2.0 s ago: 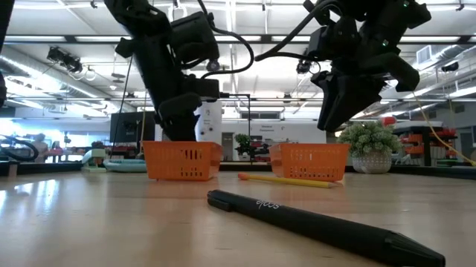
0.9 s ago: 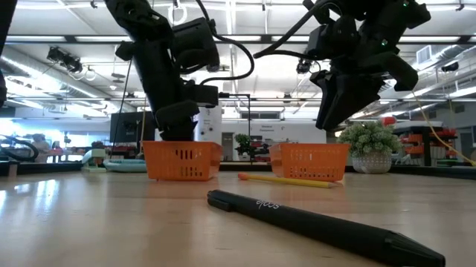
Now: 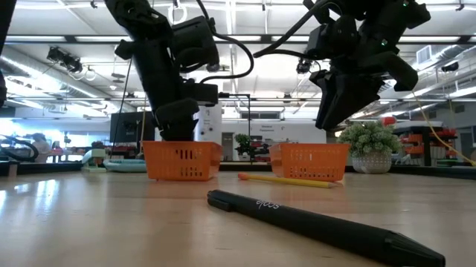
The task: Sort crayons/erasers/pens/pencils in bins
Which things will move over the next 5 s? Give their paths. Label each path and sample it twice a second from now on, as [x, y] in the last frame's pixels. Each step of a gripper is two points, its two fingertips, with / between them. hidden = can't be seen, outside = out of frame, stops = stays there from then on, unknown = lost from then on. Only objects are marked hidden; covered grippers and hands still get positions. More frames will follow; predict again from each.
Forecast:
robot's left gripper: [190, 164]/[193, 166] [189, 161]/[191, 164] [195, 154]/[192, 159] [195, 155]/[193, 159] [179, 140]/[177, 144] [157, 97]/[152, 97] [105, 106]/[96, 105] [182, 87]/[182, 90] [210, 30]/[210, 31] outside outside
robot's right gripper: [325, 128]/[319, 127] [325, 128]/[319, 127] [325, 128]/[319, 127] [322, 126]/[316, 125] [320, 125]/[314, 124] [323, 127]/[317, 126] [323, 127]/[317, 126] [324, 129]/[319, 127] [344, 132]/[338, 132] [379, 129]/[367, 131] [313, 123]/[305, 125]

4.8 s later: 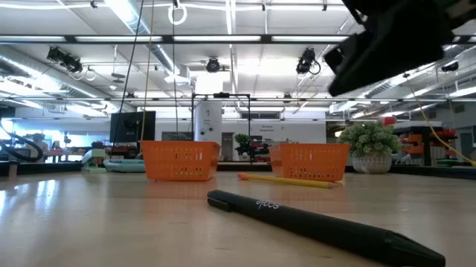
yellow pencil with orange eraser cap: [287, 181] [287, 181] [287, 181] [287, 181] [286, 181] [283, 181] [276, 177] [289, 159] hidden hidden hidden
robot's right gripper: [343, 91]/[331, 96] [292, 133]/[290, 133] [326, 163]/[321, 162] [310, 166]/[308, 165] [309, 184]/[308, 182] [314, 190]/[312, 186] [324, 189]/[323, 188] [334, 149]/[332, 149] [323, 55]/[322, 57] [323, 7]/[322, 9] outside

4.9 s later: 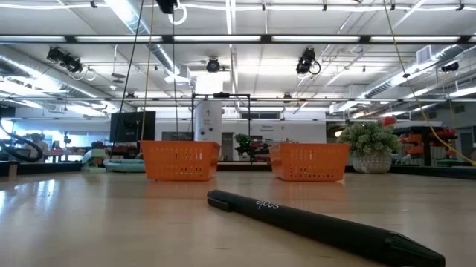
robot's right gripper: outside outside outside [383, 68]/[380, 69] outside outside outside outside outside outside outside

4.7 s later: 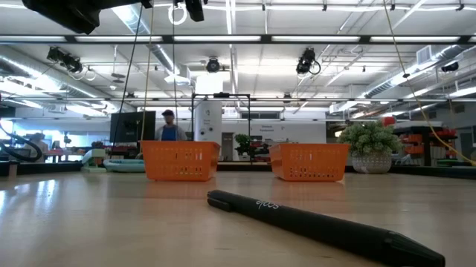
yellow pencil with orange eraser cap: hidden hidden hidden [440, 12] [375, 16] [341, 21] [336, 22] [333, 23] [325, 25] stops

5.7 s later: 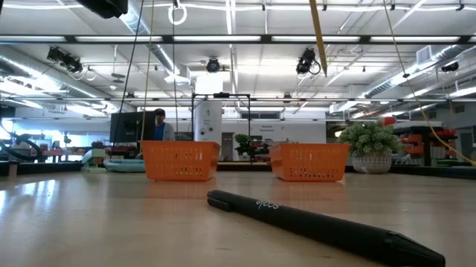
yellow pencil with orange eraser cap: [318, 31] [277, 25] hidden [23, 39] [13, 53] hidden hidden hidden hidden hidden hidden
robot's left gripper: outside outside outside [21, 41]/[22, 37] outside outside outside outside outside outside [54, 33]/[25, 8]
robot's right gripper: outside [322, 31]/[310, 32] [409, 78]/[384, 84] [428, 71]/[399, 79] [426, 72]/[398, 80] [434, 95]/[405, 100] [438, 104]/[408, 107] [437, 104]/[409, 108] [437, 103]/[409, 108] [437, 103]/[409, 108] [449, 117]/[422, 121]

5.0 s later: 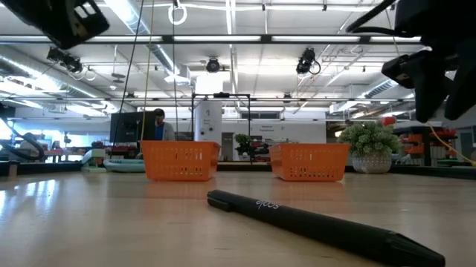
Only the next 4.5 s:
pink eraser: hidden hidden hidden hidden hidden hidden hidden [114, 161] [154, 119] [188, 105]
robot's left gripper: [54, 33]/[25, 8] [4, 138]/outside [12, 164]/outside [14, 198]/outside outside outside outside [42, 196]/[13, 203] [160, 103]/[150, 104] [184, 110]/[179, 112]
robot's right gripper: [449, 117]/[422, 121] outside/[450, 121] [470, 117]/[439, 120] [433, 114]/[411, 114] [433, 115]/[412, 114] [433, 115]/[412, 114] [434, 115]/[411, 114] [447, 117]/[421, 117] [460, 118]/[432, 119] [464, 107]/[433, 112]

